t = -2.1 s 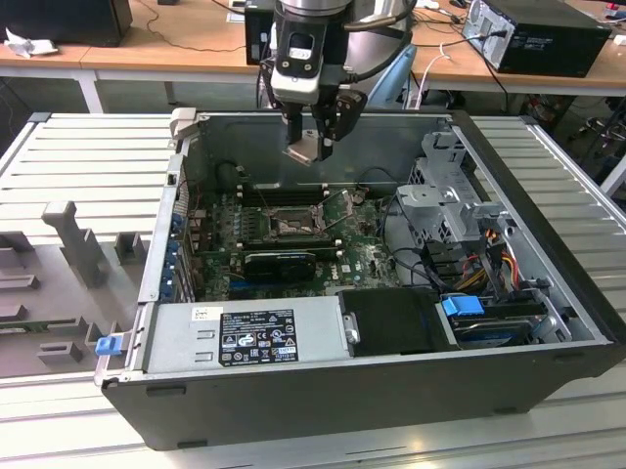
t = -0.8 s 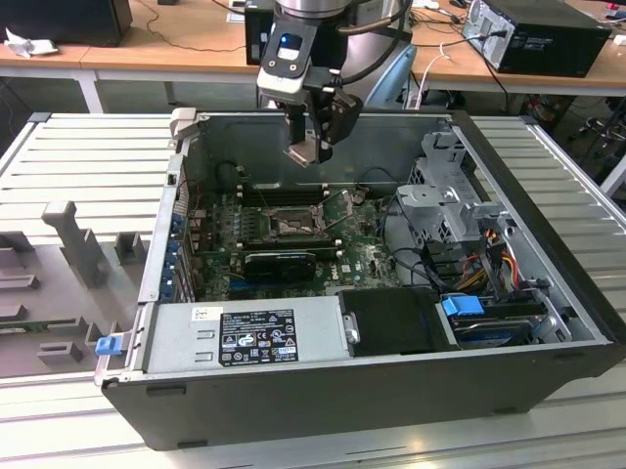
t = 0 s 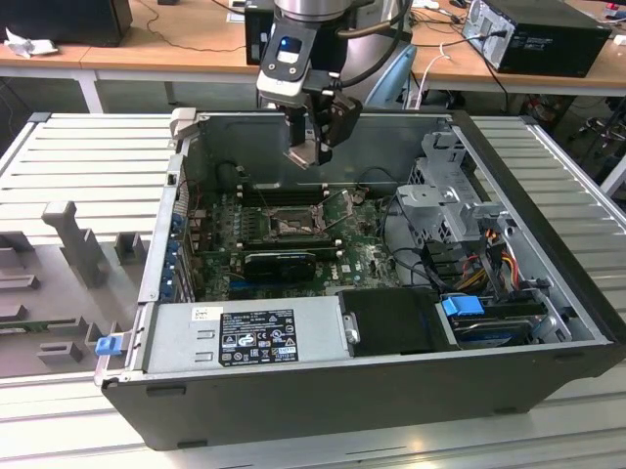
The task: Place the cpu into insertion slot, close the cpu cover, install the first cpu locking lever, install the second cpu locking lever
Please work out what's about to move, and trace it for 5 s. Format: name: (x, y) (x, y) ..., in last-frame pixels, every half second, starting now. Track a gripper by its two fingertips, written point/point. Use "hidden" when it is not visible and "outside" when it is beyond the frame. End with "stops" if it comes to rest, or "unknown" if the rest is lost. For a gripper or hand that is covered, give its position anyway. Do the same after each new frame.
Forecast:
silver cpu chip: (308, 152) (308, 153) (308, 154) (308, 155) (308, 157) (308, 158) (308, 160) (308, 164) (308, 167) stops
gripper: (321, 165)/(299, 148) (321, 166)/(300, 149) (321, 166)/(301, 149) (320, 168)/(301, 150) (320, 169)/(302, 151) (320, 170)/(303, 152) (319, 172)/(304, 153) (318, 177)/(306, 158) (317, 180)/(305, 160) stops

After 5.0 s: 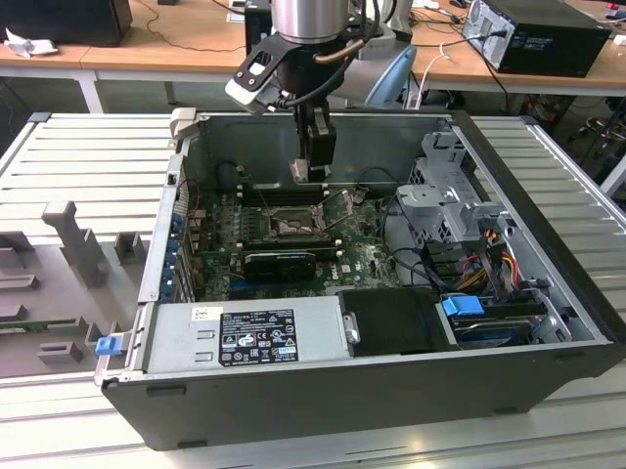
silver cpu chip: (308, 170) (308, 173) (308, 177) (307, 182) (307, 185) (306, 187) (306, 190) (306, 192) (305, 194) stops
gripper: (315, 183)/(309, 163) (315, 186)/(309, 165) (314, 192)/(308, 171) (314, 195)/(308, 174) (314, 197)/(308, 176) (313, 200)/(307, 180) (313, 202)/(307, 182) (313, 204)/(307, 184) (312, 207)/(307, 187) stops

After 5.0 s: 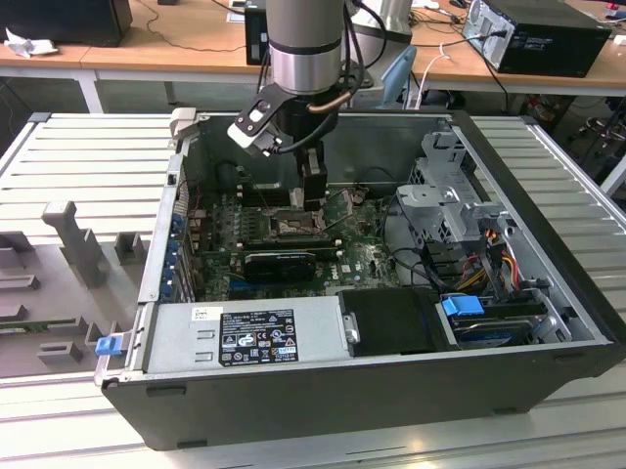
silver cpu chip: (304, 198) (303, 203) (298, 208) (296, 212) (294, 216) stops
metal cpu socket cover: (335, 209) (335, 209) (335, 209) (335, 209) (318, 213) (296, 218) stops
gripper: (311, 212)/(307, 191) (310, 217)/(306, 196) (302, 221)/(299, 200) (300, 224)/(296, 204) (298, 229)/(295, 210) (297, 233)/(294, 213) stops

